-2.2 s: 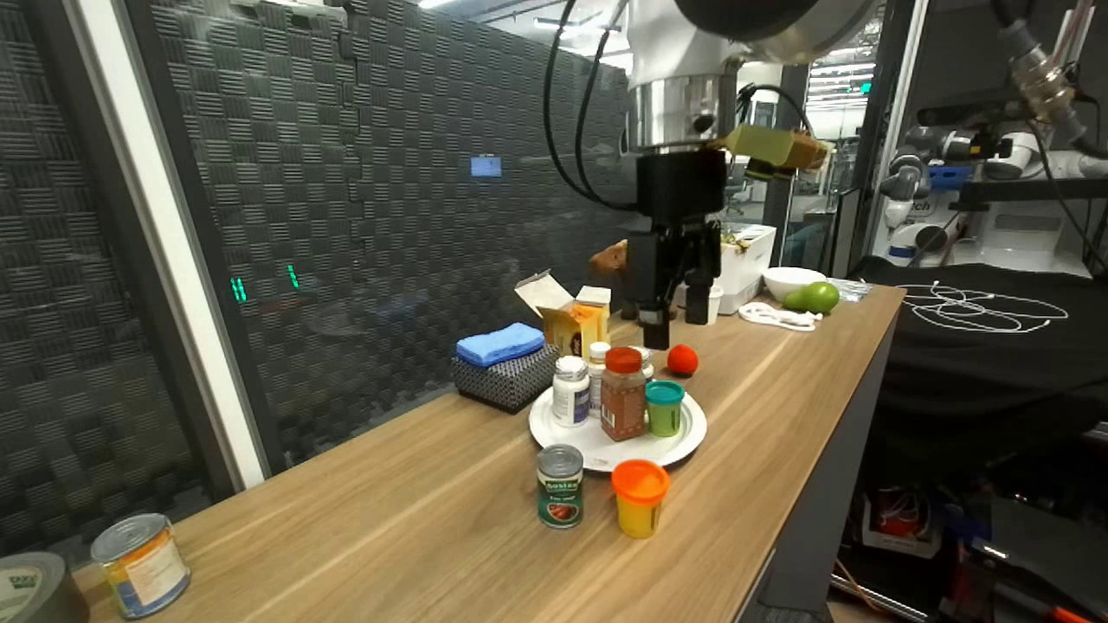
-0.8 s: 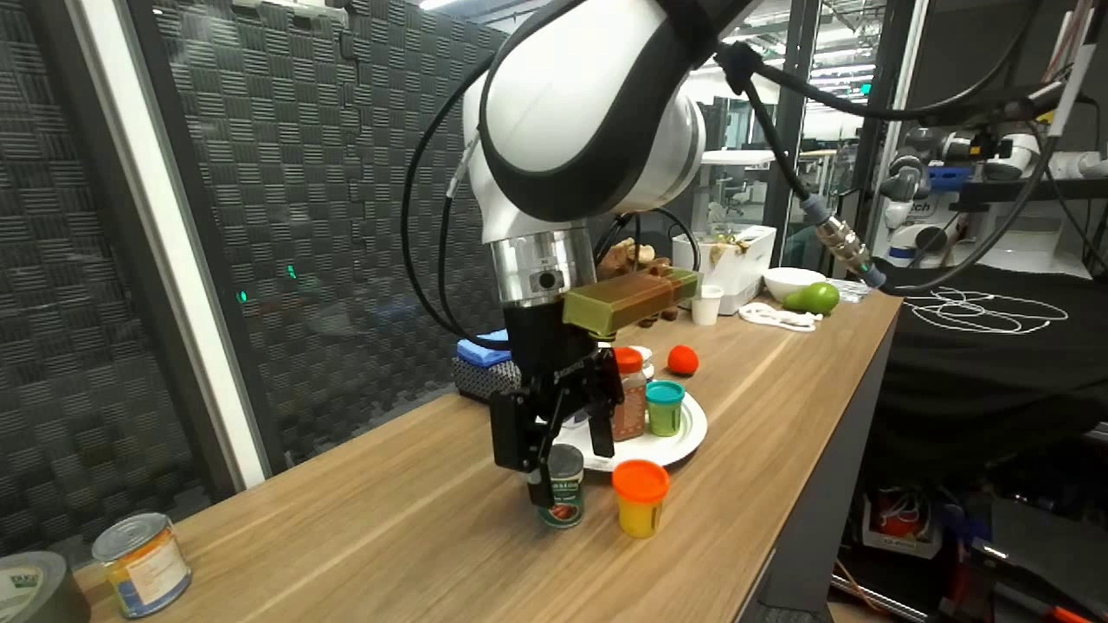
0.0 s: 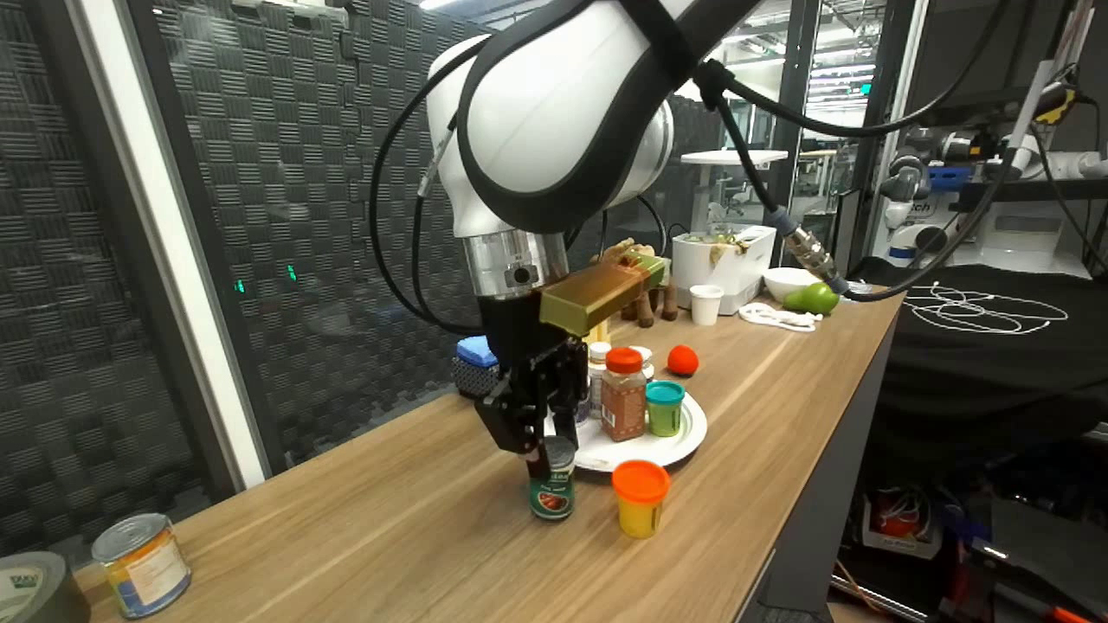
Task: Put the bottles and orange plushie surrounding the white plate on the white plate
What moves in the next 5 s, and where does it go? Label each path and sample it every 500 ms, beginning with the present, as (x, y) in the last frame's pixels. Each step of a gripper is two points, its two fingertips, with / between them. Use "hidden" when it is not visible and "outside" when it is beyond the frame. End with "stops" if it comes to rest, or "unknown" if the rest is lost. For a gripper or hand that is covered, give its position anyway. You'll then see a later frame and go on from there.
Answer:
small green-labelled can: (551, 479) (552, 421) (599, 412) (602, 422) (589, 424) stops
gripper: (568, 450)/(544, 475) (569, 399)/(538, 419) (616, 390)/(584, 411) (616, 398)/(584, 417) (606, 403)/(573, 418) (596, 401)/(560, 411) (587, 373)/(516, 394) (554, 326)/(463, 347) (649, 394)/(558, 432) (688, 429)/(605, 463) (685, 448)/(606, 475)

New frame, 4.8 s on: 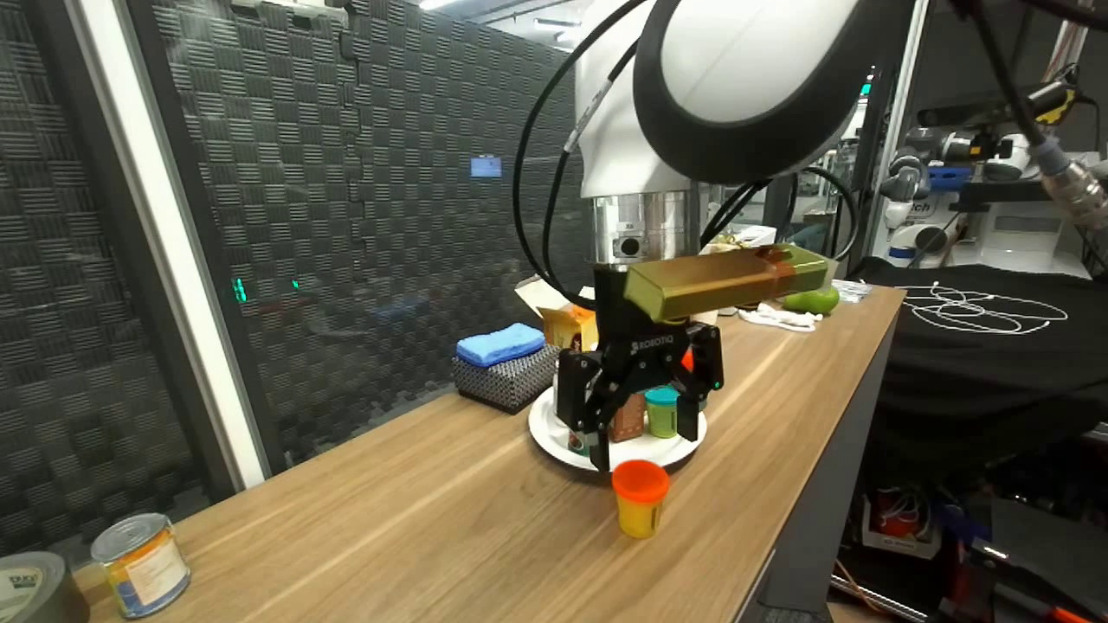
yellow tub with orange lid: (639, 498) (639, 498) (639, 498) (637, 496) (634, 470) (637, 443) (646, 429) (643, 428) (628, 424) (618, 422) (614, 423)
gripper: (684, 437)/(604, 466) (689, 466)/(612, 495) (674, 472)/(615, 493) (660, 473)/(618, 488) (650, 458)/(607, 472) (665, 424)/(624, 433) (667, 408)/(628, 413) (666, 416)/(626, 421) (650, 410)/(611, 414) (638, 409)/(599, 413) (650, 407)/(596, 413)

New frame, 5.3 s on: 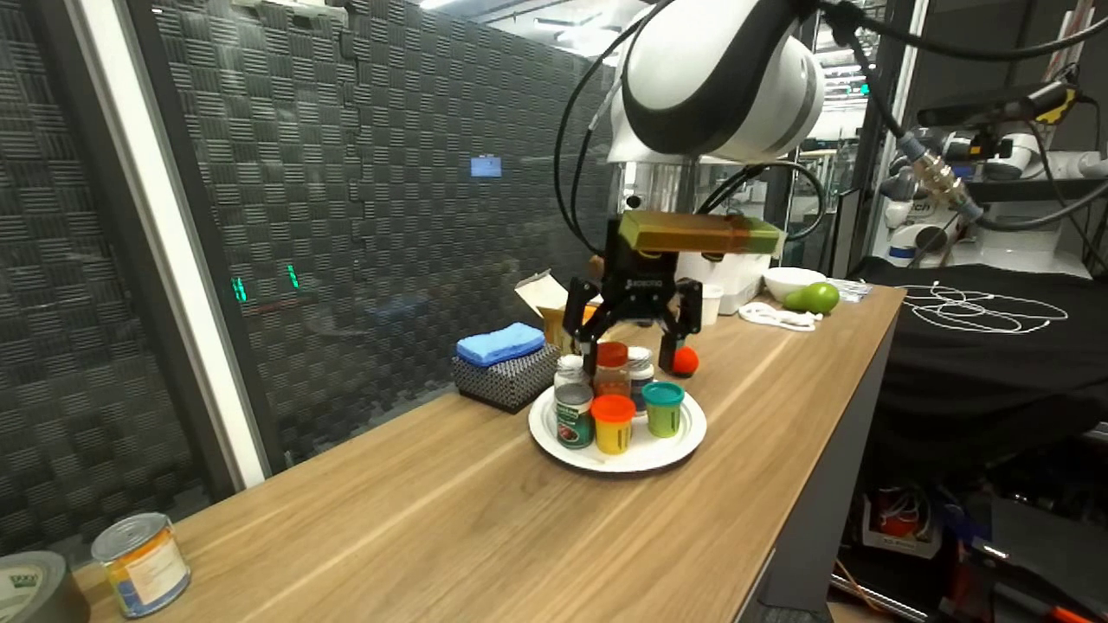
red-orange round plushie: (682, 360) (682, 360) (682, 360) (682, 360) (682, 360) (678, 360) (661, 311) (642, 266) (637, 296) (672, 370) (683, 411)
gripper: (663, 371)/(593, 376) (723, 337)/(656, 336) (738, 342)/(676, 333) (727, 358)/(668, 349) (717, 366)/(660, 357) (696, 370)/(665, 364) (681, 333)/(650, 328) (662, 268)/(624, 263) (657, 307)/(610, 301) (700, 381)/(653, 381) (712, 424)/(667, 426)

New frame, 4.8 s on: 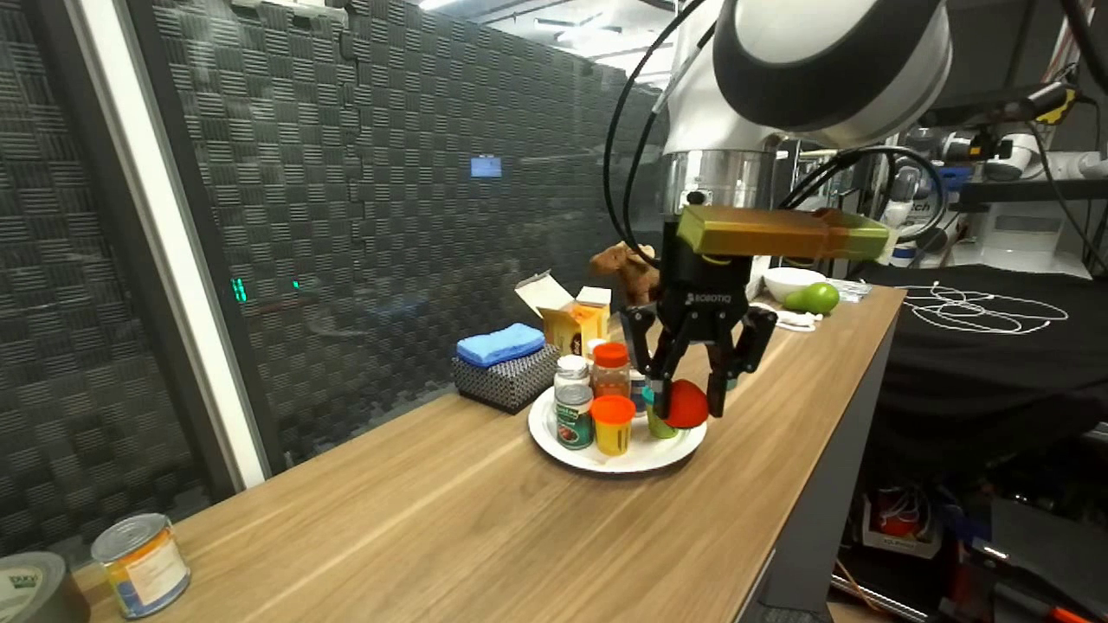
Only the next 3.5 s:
red-orange round plushie: (684, 405) (681, 420) (669, 423) (658, 426) (653, 435) stops
gripper: (711, 413)/(664, 415) (706, 430)/(663, 431) (688, 436)/(647, 437) (680, 433)/(641, 434) (685, 404)/(613, 407) (695, 318)/(620, 324) (738, 234)/(676, 245) (736, 199)/(688, 194)

